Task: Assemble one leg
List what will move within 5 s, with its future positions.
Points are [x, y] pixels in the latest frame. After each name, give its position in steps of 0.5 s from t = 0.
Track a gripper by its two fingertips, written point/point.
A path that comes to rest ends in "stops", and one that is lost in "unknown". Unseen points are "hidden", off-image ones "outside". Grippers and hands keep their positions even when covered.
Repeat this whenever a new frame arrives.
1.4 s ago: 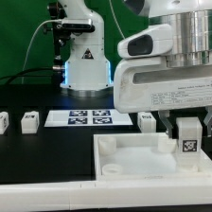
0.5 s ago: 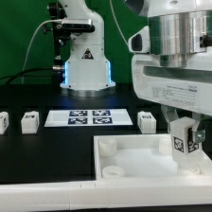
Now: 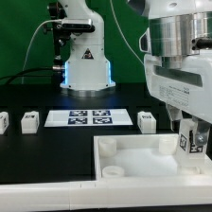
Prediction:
white table leg with tags: [191, 145] [192, 144] [192, 144] [193, 143] [193, 143] [189, 143] [186, 143] [188, 143] [192, 142] [192, 143] [191, 144]
gripper: [182, 134]/[194, 140] [171, 132]/[206, 142] [165, 136]/[210, 138] [165, 139]/[210, 135] [168, 140]/outside [177, 139]/[200, 137] [174, 139]/[194, 137] [177, 137]/[197, 139] [185, 135]/[198, 141] [184, 132]/[204, 143] [177, 133]/[210, 144]

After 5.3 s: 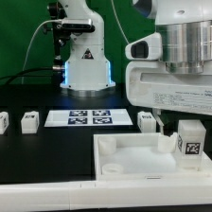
gripper: [171, 136]/outside [164, 141]/[209, 138] [169, 142]/[202, 137] [176, 141]/[195, 138] [177, 139]/[197, 140] [182, 137]/[197, 142] [187, 137]/[195, 144] [183, 133]/[201, 148] [173, 135]/[208, 146] [168, 138]/outside [166, 142]/[208, 138]

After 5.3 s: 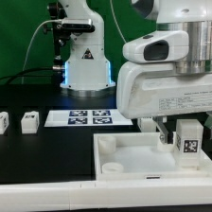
gripper: [170, 142]/[203, 138] [177, 141]/[196, 139] [176, 140]/[196, 141] [179, 138]/[195, 143] [189, 137]/[195, 144] [188, 133]/[198, 148] [185, 133]/[202, 148] [175, 136]/outside [169, 139]/outside [175, 141]/[205, 140] [180, 141]/[200, 141]

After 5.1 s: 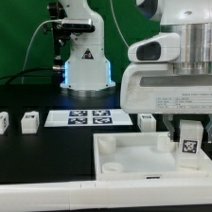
gripper: [180, 141]/[200, 141] [182, 139]/[198, 144] [191, 137]/[197, 144] [187, 134]/[203, 148] [177, 136]/outside [173, 138]/outside [168, 142]/[210, 141] [179, 142]/[198, 141] [178, 140]/[198, 143] [184, 138]/[196, 144] [190, 138]/[193, 145]

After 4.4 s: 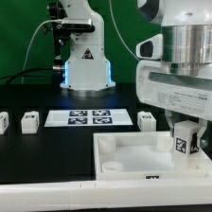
white table leg with tags: [187, 145] [186, 145] [186, 145] [186, 145] [186, 145] [186, 145] [186, 145] [186, 145] [186, 146] [184, 145] [182, 145]
gripper: [181, 139]/[196, 144] [189, 138]/[194, 144] [190, 136]/[195, 149] [180, 136]/[207, 149] [172, 139]/outside [167, 142]/[210, 144] [177, 142]/[197, 144] [177, 142]/[196, 145] [181, 140]/[192, 146] [186, 140]/[187, 146] [183, 140]/[182, 146]

